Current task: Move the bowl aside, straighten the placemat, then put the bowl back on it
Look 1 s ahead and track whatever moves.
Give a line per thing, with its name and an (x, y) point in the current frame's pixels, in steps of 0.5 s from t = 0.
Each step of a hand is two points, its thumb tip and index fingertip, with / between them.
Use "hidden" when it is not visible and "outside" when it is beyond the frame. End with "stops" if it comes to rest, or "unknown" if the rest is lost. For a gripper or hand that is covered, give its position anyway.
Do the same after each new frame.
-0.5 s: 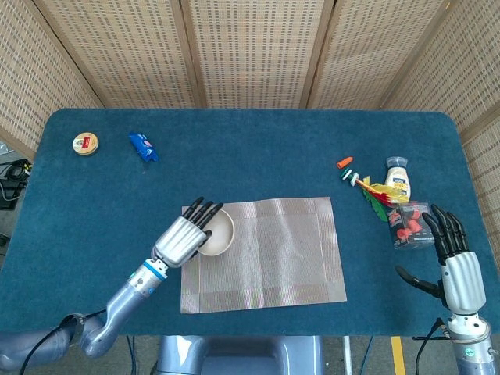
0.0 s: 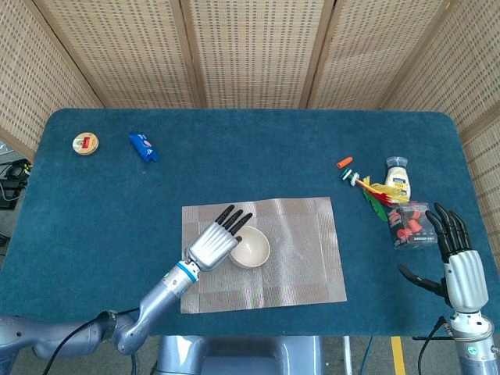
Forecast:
left robot hand: (240, 238)/(251, 214) (245, 236)/(248, 219) (173, 239)/(181, 204)

